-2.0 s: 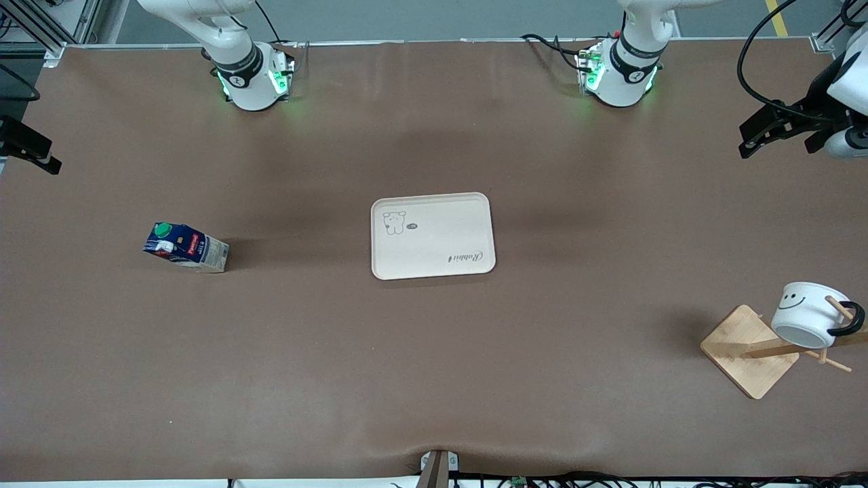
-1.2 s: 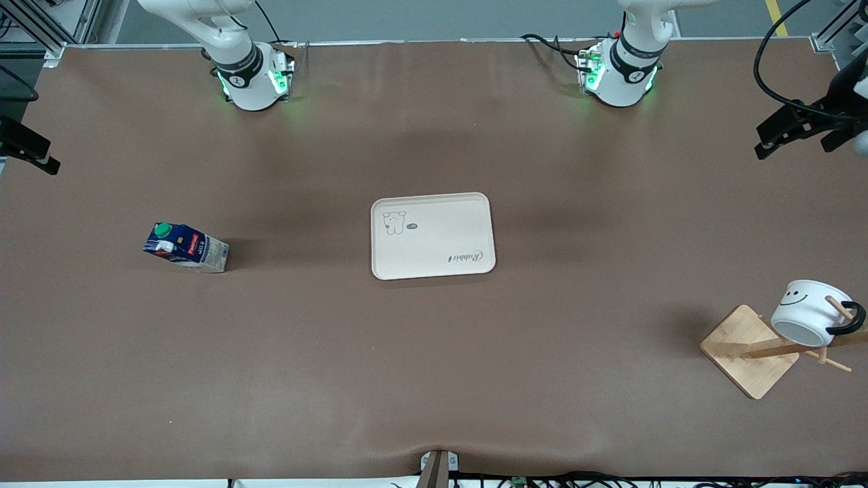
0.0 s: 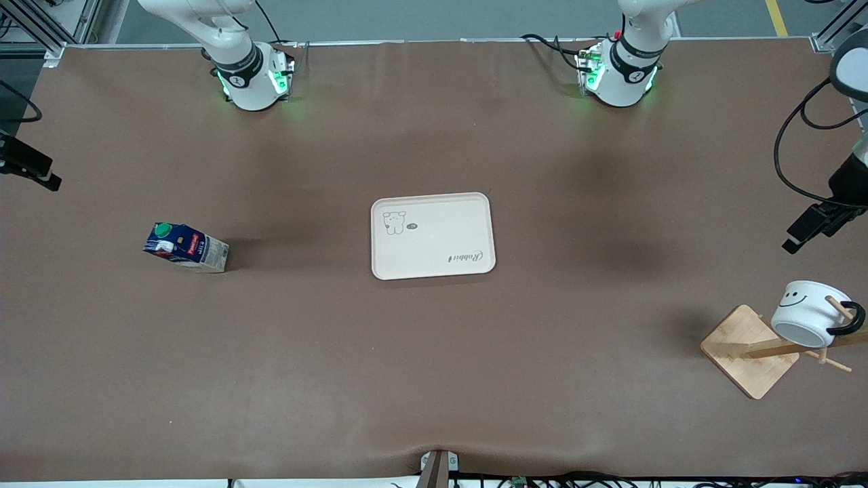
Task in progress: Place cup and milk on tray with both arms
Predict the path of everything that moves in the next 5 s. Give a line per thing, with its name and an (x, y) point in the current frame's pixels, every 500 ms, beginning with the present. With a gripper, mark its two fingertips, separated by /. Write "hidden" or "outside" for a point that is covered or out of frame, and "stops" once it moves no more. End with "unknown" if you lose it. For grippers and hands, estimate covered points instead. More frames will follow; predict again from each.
white smiley mug: (812, 314) (812, 315) (812, 315) (812, 317) (810, 325) (805, 320) (766, 298) (727, 275) (662, 253) (539, 229) hidden
robot's left gripper: (792, 250)/(826, 234) (792, 265)/(824, 249) (798, 289)/(834, 275) (791, 309)/(828, 297) (785, 318)/(806, 312) (787, 318)/(790, 317) (781, 309)/(785, 308) (747, 276)/(750, 275) (639, 245)/(642, 244) (524, 219)/(527, 218) (471, 197)/(475, 196)
robot's right gripper: outside/(57, 186) (19, 203)/(75, 204) (44, 221)/(97, 222) (44, 226)/(97, 227) (51, 233)/(102, 234) (64, 239)/(114, 241) (71, 247)/(117, 250) (93, 247)/(136, 250) (111, 247)/(153, 248) (135, 249)/(174, 251) (146, 249)/(183, 251)

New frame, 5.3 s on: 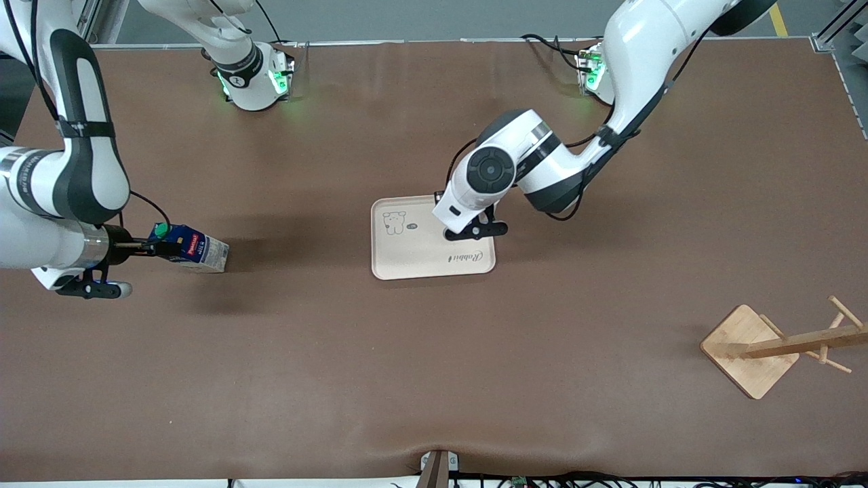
blue milk carton: (187, 248) (187, 248) (180, 249) (199, 247) (264, 236) (324, 229) (367, 228) (384, 228) stops
robot's left gripper: (459, 200)/(462, 199) (456, 201)/(459, 201) (455, 205)/(458, 205) (452, 206)/(456, 206) (436, 219)/(465, 214) (441, 242)/(478, 234) (500, 255)/(540, 241) (611, 266)/(655, 252) (736, 259)/(786, 249) (785, 229)/(841, 219) (791, 192)/(854, 182)
robot's right gripper: (140, 247)/(177, 249) (151, 239)/(187, 242) (153, 240)/(182, 241) (169, 239)/(197, 239) (233, 231)/(263, 231) (297, 213)/(327, 214) (350, 212)/(379, 212) (368, 214)/(396, 216) (376, 213)/(404, 216) (370, 213)/(408, 218) (348, 208)/(390, 215)

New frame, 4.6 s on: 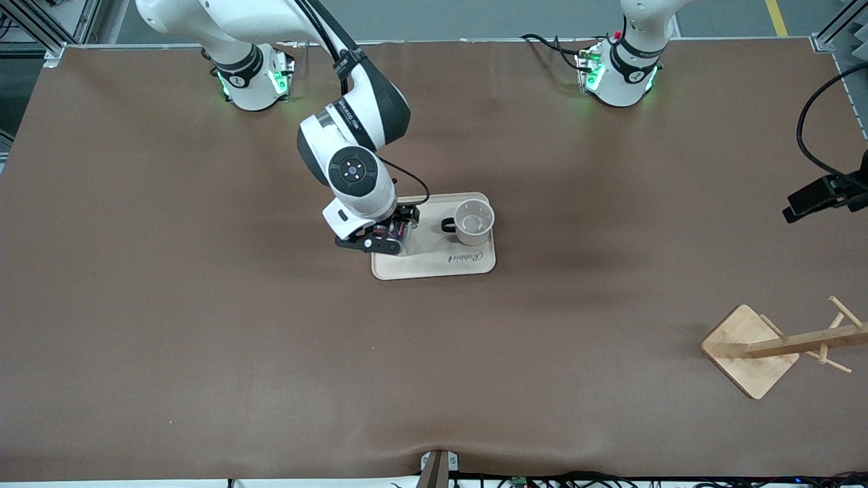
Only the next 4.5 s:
robot's left gripper: (788, 219)/(846, 208) (778, 187)/(842, 177) (744, 167)/(803, 159) (734, 149)/(792, 142) stops
robot's right gripper: (367, 214)/(405, 219) (337, 210)/(380, 218) (267, 217)/(313, 228) (189, 192)/(238, 200) (103, 192)/(153, 188) (86, 187)/(137, 182) (77, 184)/(128, 181) (61, 182)/(112, 182) (56, 181)/(108, 182) (41, 179)/(92, 183)

